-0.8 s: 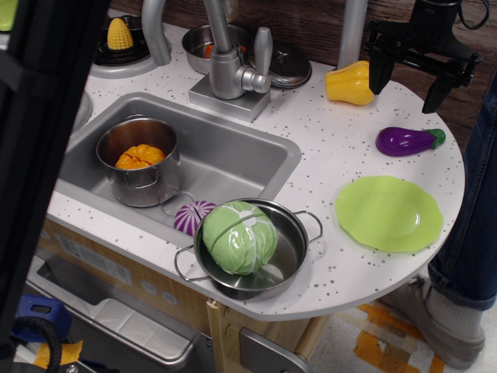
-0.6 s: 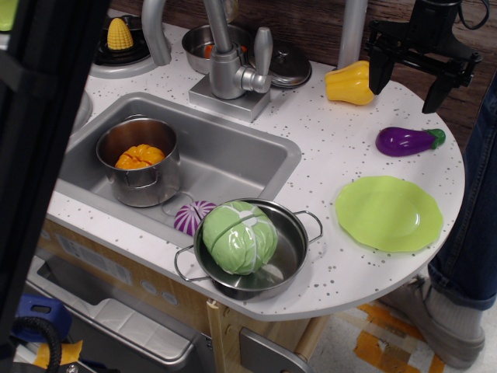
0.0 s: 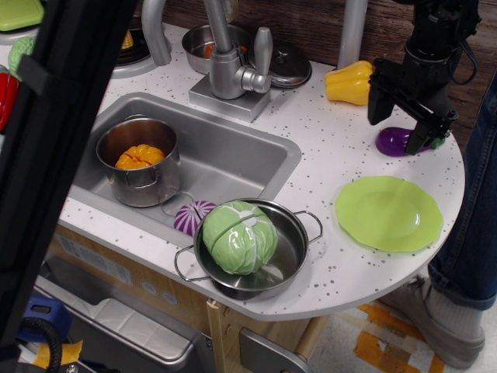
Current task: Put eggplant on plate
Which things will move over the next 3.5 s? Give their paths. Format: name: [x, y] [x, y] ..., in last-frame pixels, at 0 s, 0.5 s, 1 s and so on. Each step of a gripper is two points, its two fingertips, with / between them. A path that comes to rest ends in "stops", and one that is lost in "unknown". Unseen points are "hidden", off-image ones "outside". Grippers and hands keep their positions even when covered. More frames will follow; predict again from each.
purple toy eggplant: [408, 141] [408, 141] [408, 141] [407, 141] [404, 140] [381, 136] [374, 148] [375, 173]
black robot gripper: [374, 124]/[411, 153] [385, 113]/[415, 145] [386, 115]/[414, 146] [384, 128]/[410, 158] [382, 133]/[405, 160] [363, 132]/[385, 158] [354, 144]/[382, 171] [351, 170]/[387, 199]

